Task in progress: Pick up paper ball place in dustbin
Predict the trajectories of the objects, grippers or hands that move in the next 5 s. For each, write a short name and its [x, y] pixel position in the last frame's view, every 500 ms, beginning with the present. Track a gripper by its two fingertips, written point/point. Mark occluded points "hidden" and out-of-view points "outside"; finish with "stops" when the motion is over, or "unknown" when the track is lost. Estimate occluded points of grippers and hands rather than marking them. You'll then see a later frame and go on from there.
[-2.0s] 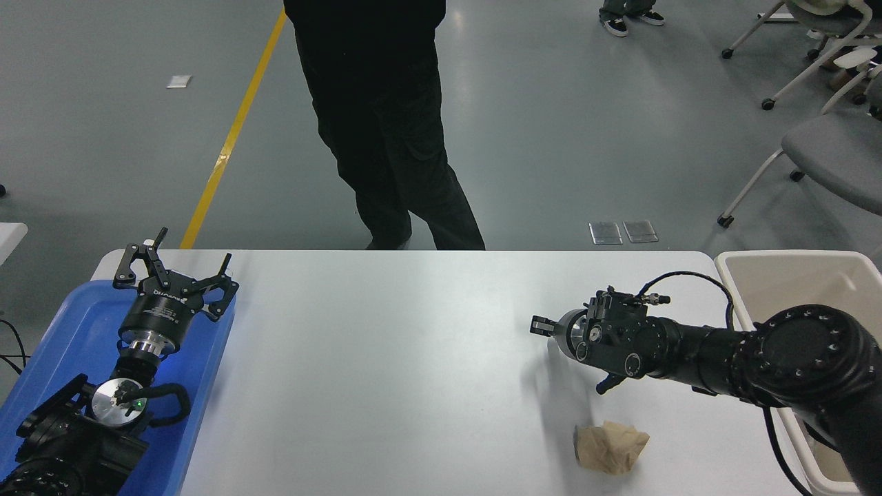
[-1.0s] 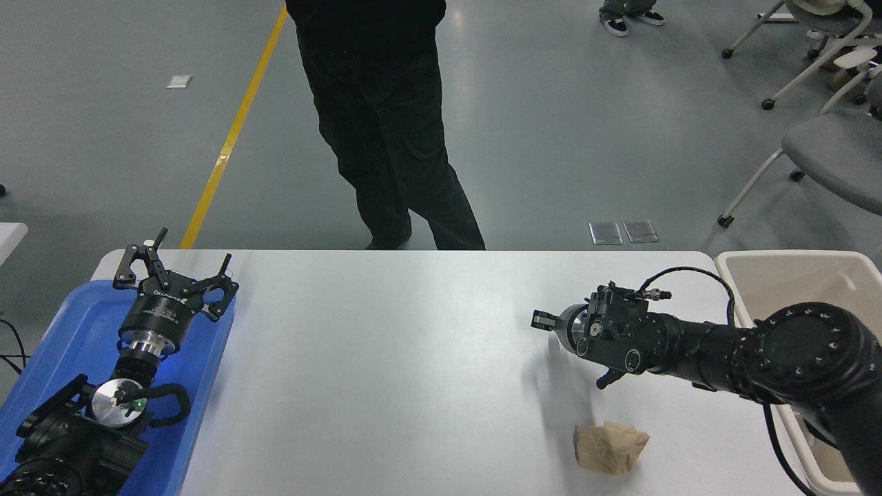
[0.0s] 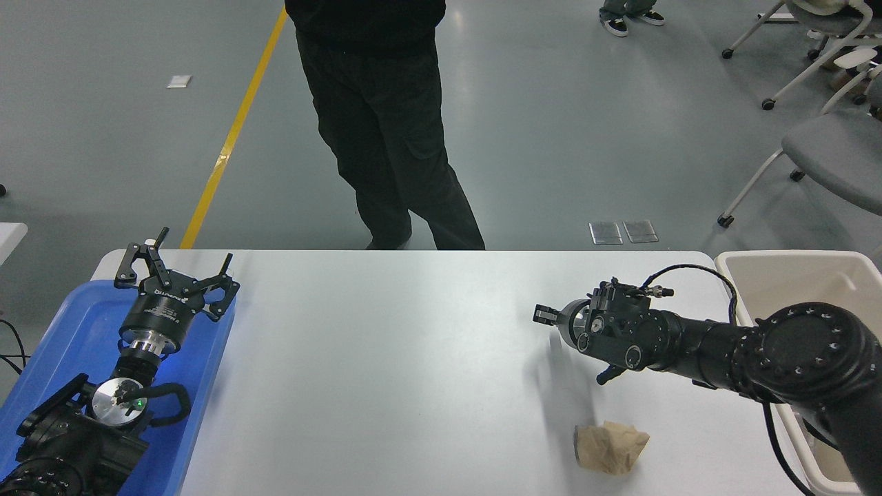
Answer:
robot's right gripper: [561, 320]/[561, 320] [532, 311]/[532, 311] [543, 282]/[543, 282] [573, 281]/[573, 281] [563, 255]/[632, 260] [567, 254]/[648, 258] [586, 262]/[669, 267] [600, 353]/[670, 359] [599, 411]/[653, 414] [594, 441]/[648, 447] [589, 447]/[642, 454]

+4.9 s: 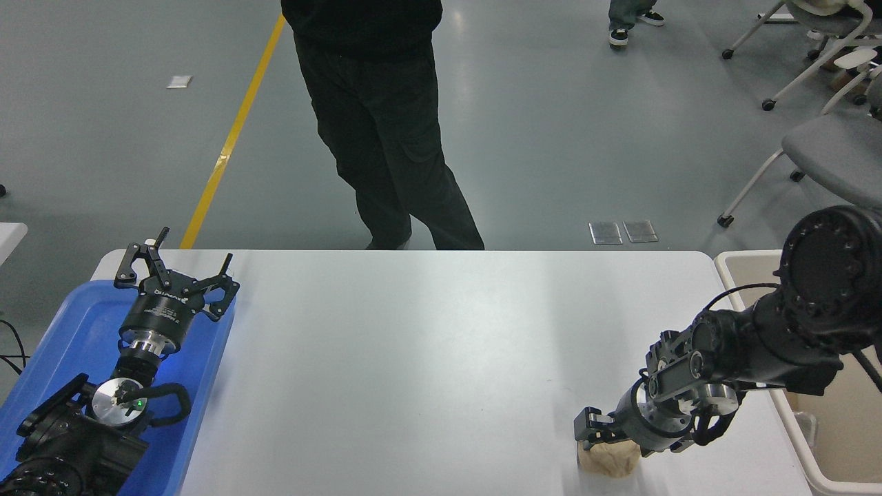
crumpled brown paper ball: [612, 451] [613, 446] [615, 449] [617, 429] [624, 349] [624, 275] [635, 256] [680, 234] [760, 245] [824, 291] [857, 318]
robot's right gripper: [591, 445]/[644, 452] [595, 454]/[630, 459] [614, 458]/[614, 458] [623, 446]/[623, 446] [627, 368]/[627, 368] [623, 286]/[623, 286] [625, 266]/[625, 266] [680, 244]/[680, 244] [760, 246]/[760, 246] [832, 304]/[832, 304] [854, 327]/[854, 327]

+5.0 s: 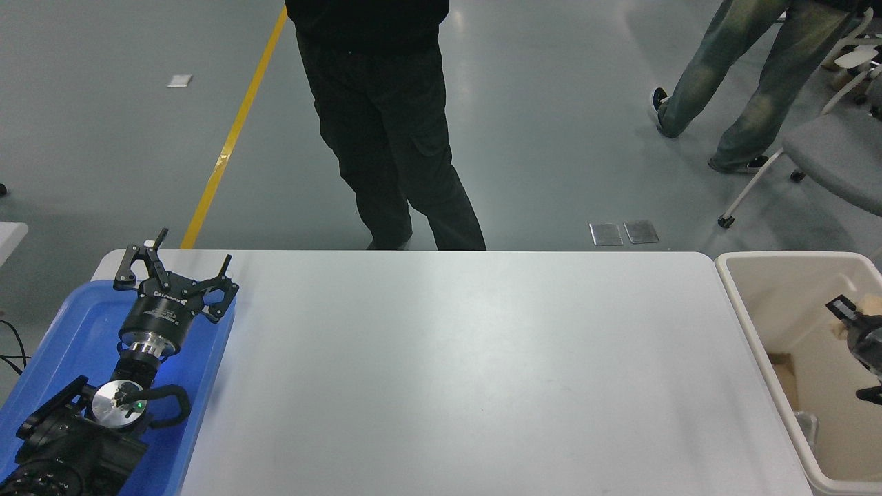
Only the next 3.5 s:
crumpled brown paper ball: [857, 318] [864, 332] [865, 339] hidden hidden hidden hidden hidden
robot's right gripper: [855, 327]/[855, 327] [869, 341]/[869, 341] [851, 329]/outside [851, 327]/outside [835, 330]/[875, 373] [764, 301]/[813, 343] [670, 318]/[731, 349] [603, 304]/[676, 318]

